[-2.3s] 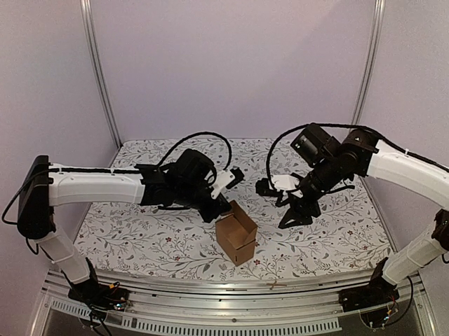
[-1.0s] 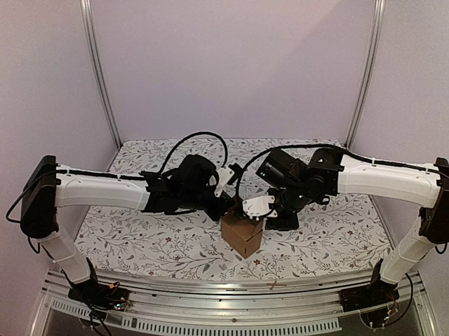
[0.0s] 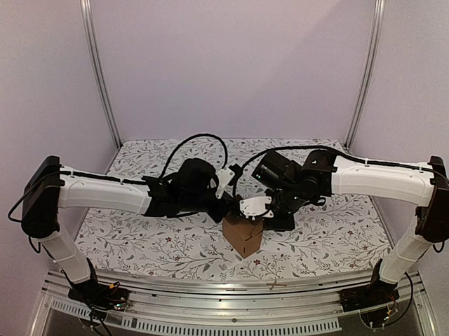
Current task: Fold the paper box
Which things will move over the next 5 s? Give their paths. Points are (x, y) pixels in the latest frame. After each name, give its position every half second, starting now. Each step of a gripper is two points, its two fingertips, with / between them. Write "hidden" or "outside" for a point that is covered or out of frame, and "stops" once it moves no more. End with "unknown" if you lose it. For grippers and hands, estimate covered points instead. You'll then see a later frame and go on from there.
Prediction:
robot's left gripper: (236, 204)/(236, 204) (235, 204)/(235, 204) (235, 204)/(235, 205) (234, 205)/(234, 206) (231, 207)/(232, 208) (229, 210)/(229, 210) (226, 212)/(226, 213) stops
robot's right gripper: (265, 229)/(264, 218) (263, 228)/(262, 217) (261, 228)/(261, 218) (260, 231)/(259, 220) (259, 233)/(257, 223) (256, 236)/(254, 226) (254, 238)/(250, 226) (260, 242)/(254, 222) (253, 243)/(249, 227) (249, 238)/(246, 220) (238, 215)/(240, 203)

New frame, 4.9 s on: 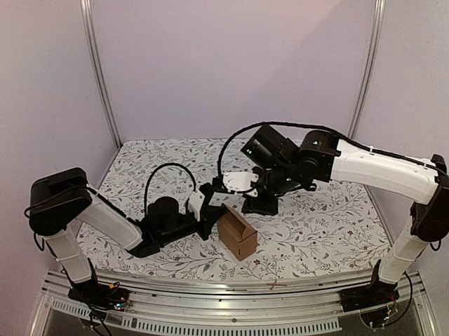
robot's left gripper: (224, 211)/(225, 211) (224, 211)/(224, 211) (224, 211)/(224, 211) (215, 215)/(220, 221) (202, 219)/(208, 228) (204, 204)/(213, 210) (211, 211)/(219, 216) (217, 211)/(224, 215) stops
robot's right gripper: (243, 213)/(244, 199) (238, 221)/(238, 216) (237, 223)/(237, 221) (235, 227)/(235, 225) (233, 234)/(233, 233) (233, 235)/(233, 233) (234, 236)/(234, 234) (239, 234)/(240, 230) (253, 238)/(253, 238) (254, 229)/(254, 229) (255, 233)/(255, 232)

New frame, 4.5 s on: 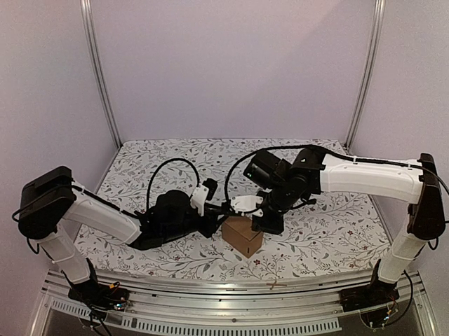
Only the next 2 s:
robot's left gripper: (221, 210)/(228, 214) (218, 209)/(225, 214) (217, 206)/(225, 211) (213, 173)/(226, 181) (147, 139)/(179, 149)
robot's right gripper: (254, 229)/(254, 229) (255, 233)/(255, 232) (254, 232)/(254, 232) (264, 187)/(266, 177) (322, 149)/(347, 139)

